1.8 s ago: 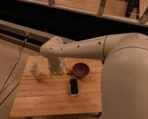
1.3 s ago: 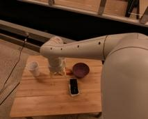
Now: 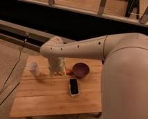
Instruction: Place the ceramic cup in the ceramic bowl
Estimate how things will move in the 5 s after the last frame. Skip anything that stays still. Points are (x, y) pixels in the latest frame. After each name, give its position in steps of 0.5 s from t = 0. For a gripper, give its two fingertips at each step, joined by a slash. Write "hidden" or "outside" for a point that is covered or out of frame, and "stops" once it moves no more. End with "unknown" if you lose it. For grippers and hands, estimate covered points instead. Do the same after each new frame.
robot's right gripper: (52, 78)/(66, 77) (52, 78)/(66, 77) (52, 78)/(66, 77) (52, 78)/(66, 77) (52, 78)/(66, 77) (46, 77)/(60, 73) (39, 72)/(53, 68) (36, 68)/(49, 64) (31, 69)/(44, 65) (33, 70)/(45, 65) (37, 69)/(42, 67)

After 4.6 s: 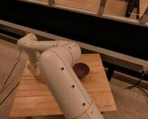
white cup: (34, 69) (34, 70) (36, 69) (39, 67) (48, 66) (60, 64) (68, 63) (73, 60) (77, 61) (80, 65) (81, 68)
robot's right gripper: (33, 70)/(45, 65) (38, 69)/(41, 67) (40, 67)/(41, 66) (44, 65)/(45, 65) (53, 65)/(54, 64) (66, 63)/(67, 63) (73, 62)/(74, 62) (79, 60)/(80, 60) (82, 61)/(83, 61) (85, 65)/(86, 65) (86, 67)/(87, 67)

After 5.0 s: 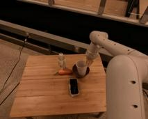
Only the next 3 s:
robot's right gripper: (86, 67)/(87, 67) (84, 66)/(87, 66) (80, 66)/(90, 66) (79, 66)/(91, 64) (78, 65)/(91, 63) (75, 62)/(88, 58) (75, 62)/(88, 56)

